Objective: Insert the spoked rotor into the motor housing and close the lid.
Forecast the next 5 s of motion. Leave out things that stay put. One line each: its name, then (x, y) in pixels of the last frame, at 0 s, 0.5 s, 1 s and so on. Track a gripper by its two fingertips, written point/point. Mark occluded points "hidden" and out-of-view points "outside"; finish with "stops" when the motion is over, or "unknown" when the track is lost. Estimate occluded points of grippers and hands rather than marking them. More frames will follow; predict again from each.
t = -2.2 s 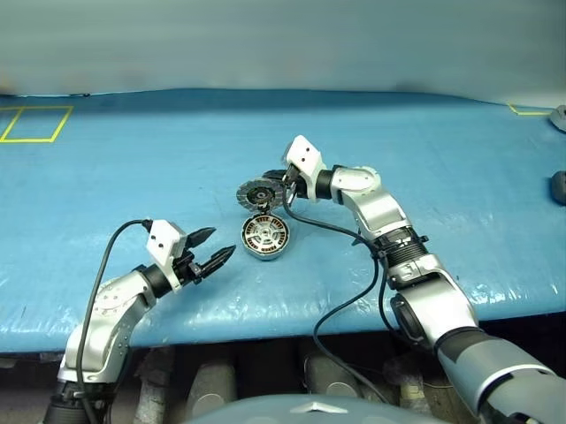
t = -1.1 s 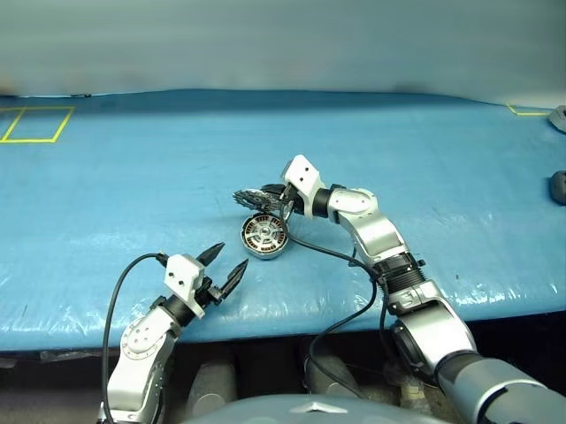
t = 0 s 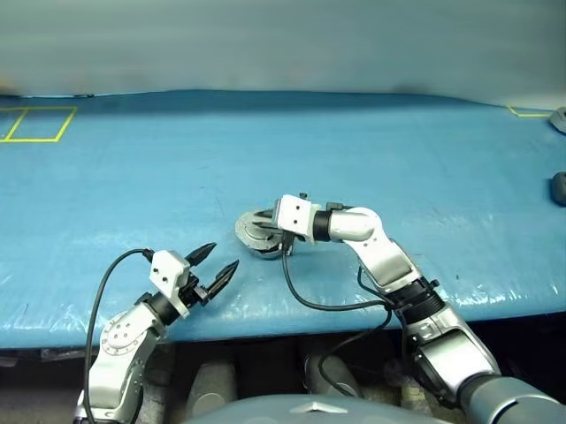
round silver motor lid: (259, 230) (261, 230) (260, 230) (260, 229) (260, 229) (262, 228) (268, 226) (271, 226) (274, 226) (276, 227) (280, 230)
round motor housing: (264, 237) (264, 237) (264, 236) (264, 235) (265, 235) (265, 234) (269, 231) (271, 231) (274, 231) (276, 231) (280, 234)
right gripper: (251, 223)/(253, 214) (248, 232)/(259, 205) (248, 237)/(260, 214) (248, 237)/(262, 213) (249, 239)/(268, 211) (251, 236)/(266, 212) (258, 234)/(273, 210) (261, 233)/(275, 209) (264, 234)/(277, 210) (266, 235)/(279, 211) (270, 237)/(284, 215)

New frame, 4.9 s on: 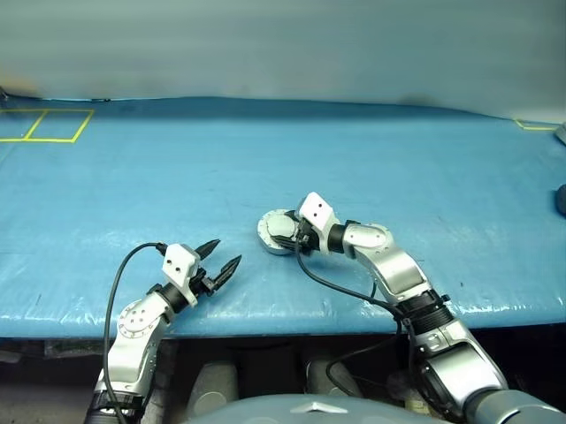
round silver motor lid: (280, 229) (280, 233) (280, 246) (275, 248) (274, 248) (275, 249) (276, 249) (278, 251) (282, 249) stops
round motor housing: (280, 233) (280, 237) (279, 251) (274, 253) (273, 253) (274, 254) (275, 254) (278, 256) (283, 255) stops
left gripper: (220, 239)/(241, 255) (222, 234)/(243, 249) (223, 234)/(245, 249) (227, 234)/(247, 249) (241, 234)/(256, 246) (258, 235)/(265, 242) (272, 235)/(273, 238) (271, 231)/(272, 234) (267, 231)/(269, 235) (266, 236)/(268, 240) (250, 242)/(252, 245)
right gripper: (271, 237)/(284, 214) (268, 240)/(285, 218) (270, 252)/(286, 230) (264, 255)/(280, 232) (262, 256)/(279, 232) (262, 256)/(279, 233) (263, 257)/(279, 233) (263, 258)/(284, 229) (277, 237)/(303, 217) (298, 239)/(311, 232) (286, 246)/(302, 228)

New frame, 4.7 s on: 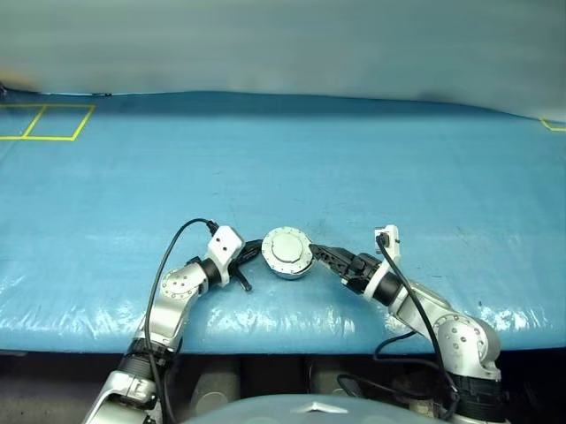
round silver motor lid: (287, 249) (281, 248) (286, 245) (286, 246) (290, 245) (295, 245) (298, 245) (303, 248) (298, 249) stops
round motor housing: (288, 256) (284, 256) (287, 252) (288, 254) (291, 252) (295, 250) (298, 250) (302, 253) (298, 255) stops
left gripper: (267, 239)/(269, 243) (239, 243)/(241, 246) (239, 257)/(241, 261) (245, 254)/(247, 257) (250, 252)/(252, 256) (252, 254)/(254, 258) (255, 254)/(257, 257) (259, 252)/(261, 255) (264, 248)/(266, 251) stops
right gripper: (309, 246)/(312, 245) (271, 246)/(294, 216) (266, 254)/(285, 227) (272, 252)/(288, 228) (275, 251)/(292, 228) (280, 250)/(296, 227) (283, 249)/(301, 228) (288, 249)/(307, 231) (283, 252)/(300, 232) (280, 254)/(297, 233) (281, 248)/(300, 231)

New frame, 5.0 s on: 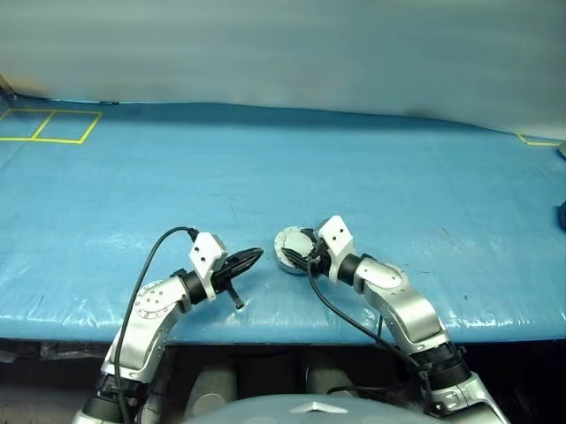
round silver motor lid: (296, 247) (299, 246) (291, 246) (283, 246) (285, 245) (287, 246) (285, 245) (281, 243) (284, 244) (290, 243) (294, 241)
round motor housing: (296, 253) (299, 252) (291, 251) (283, 251) (285, 250) (287, 252) (286, 251) (285, 250) (287, 251) (292, 250) (295, 248)
left gripper: (262, 248)/(264, 252) (259, 250)/(261, 254) (258, 247)/(260, 250) (256, 245)/(258, 247) (255, 246)/(257, 249) (251, 248)/(254, 251) (248, 251)/(250, 253) (246, 248)/(249, 250) (249, 245)/(252, 247) (256, 242)/(259, 245) (267, 249)/(270, 252)
right gripper: (281, 248)/(300, 231) (284, 246)/(302, 231) (276, 248)/(294, 230) (267, 250)/(287, 230) (270, 248)/(288, 227) (272, 250)/(289, 229) (270, 249)/(287, 227) (265, 246)/(283, 225) (269, 247)/(286, 225) (275, 247)/(291, 225) (279, 246)/(294, 223)

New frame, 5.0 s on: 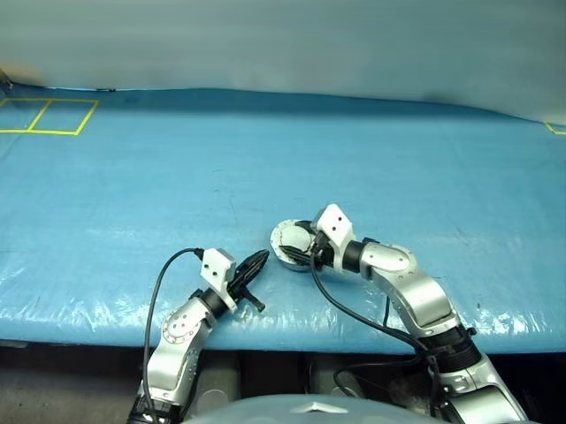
round silver motor lid: (294, 241) (298, 240) (301, 240) (301, 239) (302, 238) (302, 238) (302, 240) (305, 241) stops
round motor housing: (295, 248) (300, 247) (301, 246) (301, 245) (302, 244) (302, 243) (302, 245) (305, 246) stops
right gripper: (279, 246)/(294, 223) (284, 242)/(300, 222) (287, 246)/(302, 223) (287, 245)/(302, 222) (287, 244)/(302, 222) (288, 240)/(304, 220) (287, 245)/(303, 223) (291, 244)/(307, 223) (297, 240)/(315, 223) stops

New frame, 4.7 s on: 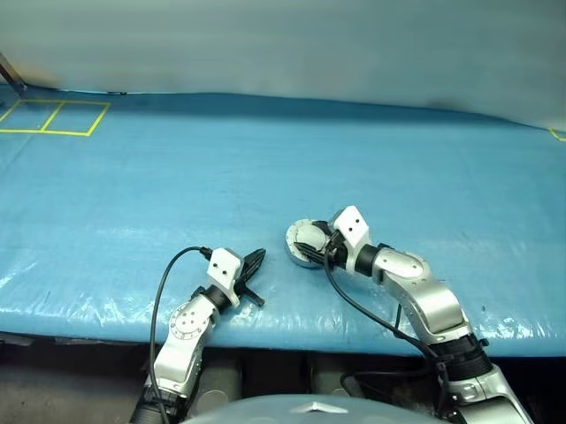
left gripper: (264, 248)/(266, 251) (264, 249)/(267, 252) (264, 250)/(267, 252) (264, 250)/(267, 253) (264, 249)/(267, 252) (265, 248)/(268, 250) (267, 247)/(269, 249) (270, 237)/(273, 241) (283, 234)/(285, 237) (292, 235)/(294, 238) (293, 238)/(294, 242)
right gripper: (294, 243)/(312, 223) (294, 244)/(313, 224) (295, 246)/(313, 226) (294, 242)/(314, 225) (296, 232)/(318, 220) (300, 229)/(322, 218) (298, 230)/(320, 216) (299, 237)/(320, 220) (295, 245)/(315, 225) (293, 249)/(312, 229) (292, 254)/(312, 231)

